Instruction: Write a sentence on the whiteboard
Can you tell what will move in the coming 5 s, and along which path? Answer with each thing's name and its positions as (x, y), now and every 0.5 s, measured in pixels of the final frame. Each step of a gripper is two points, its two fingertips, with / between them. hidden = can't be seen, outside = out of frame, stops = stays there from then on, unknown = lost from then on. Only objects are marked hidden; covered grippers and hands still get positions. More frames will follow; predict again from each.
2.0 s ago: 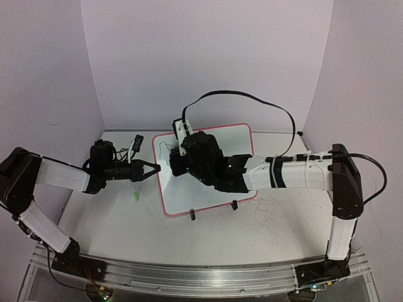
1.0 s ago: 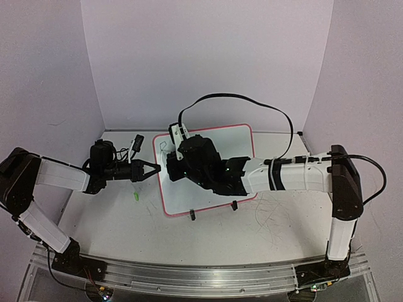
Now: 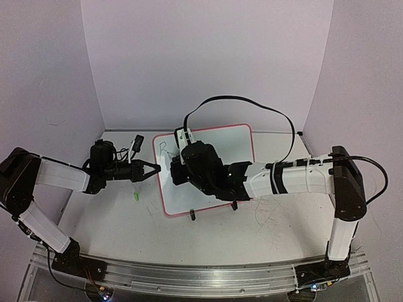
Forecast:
white marker pen: (174, 159) (173, 164) (167, 165) (184, 160) (181, 158) (178, 157) (179, 158) (181, 157) stops
robot's right gripper: (175, 159)/(177, 159) (173, 164)/(175, 163) (167, 165)/(169, 165) (183, 161)/(185, 160) (181, 159)/(183, 158) (177, 158)/(179, 157) (178, 159)/(180, 158) (181, 157)/(183, 157) (184, 157)/(186, 157) (183, 154)/(185, 154) (180, 155)/(182, 154)

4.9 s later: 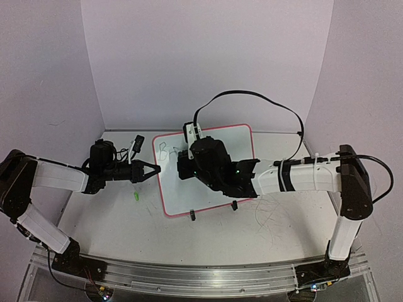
white marker pen: (181, 154) (180, 159) (180, 163) (182, 163) (187, 155) (190, 152) (189, 152) (188, 149) (188, 147) (187, 151) (186, 161)
robot's right gripper: (181, 154)/(183, 154) (178, 158)/(180, 157) (179, 164)/(181, 164) (183, 163)/(185, 163) (187, 156)/(189, 156) (191, 151)/(193, 151) (189, 153)/(191, 152) (187, 148)/(189, 147) (187, 148)/(189, 147) (187, 152)/(189, 151) (186, 162)/(188, 161)

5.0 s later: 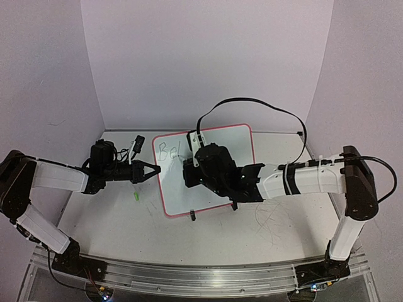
white marker pen: (186, 161) (191, 159) (187, 151) (186, 153) (187, 152) (191, 150) (195, 147) (196, 145) (195, 147) (194, 153) (193, 159)
robot's right gripper: (186, 162)/(188, 162) (191, 160)/(193, 159) (186, 151)/(188, 150) (186, 153)/(188, 153) (188, 153)/(190, 153) (199, 148)/(201, 147) (197, 148)/(199, 148) (195, 145)/(197, 145) (195, 147)/(197, 147) (194, 154)/(196, 153) (194, 160)/(195, 160)

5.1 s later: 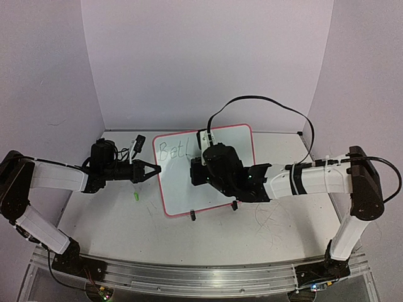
white marker pen: (193, 160) (197, 159) (195, 152) (194, 151) (196, 151) (203, 150) (201, 154) (201, 157) (204, 155) (203, 154) (202, 152)
robot's right gripper: (194, 161)/(196, 161) (198, 159)/(200, 159) (195, 151)/(197, 151) (193, 151)/(195, 151) (196, 151)/(198, 150) (203, 148)/(205, 147) (200, 155)/(202, 154) (201, 156)/(203, 156) (205, 155)/(207, 155) (206, 153)/(208, 153) (203, 151)/(205, 151)

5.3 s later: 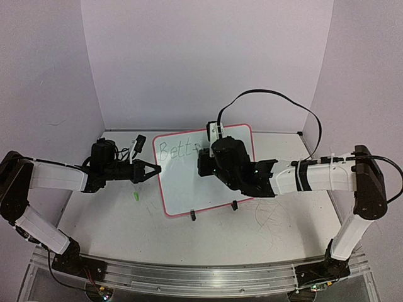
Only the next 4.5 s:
white marker pen: (201, 152) (203, 158) (210, 154) (211, 149) (208, 148) (208, 152) (209, 158) (208, 159) (209, 155) (213, 150)
robot's right gripper: (202, 152)/(204, 152) (202, 159)/(204, 158) (211, 154)/(213, 154) (212, 150)/(214, 149) (208, 147)/(209, 147) (209, 148)/(211, 148) (209, 158)/(211, 158) (209, 160)/(211, 160) (210, 153)/(212, 153) (213, 149)/(215, 149)

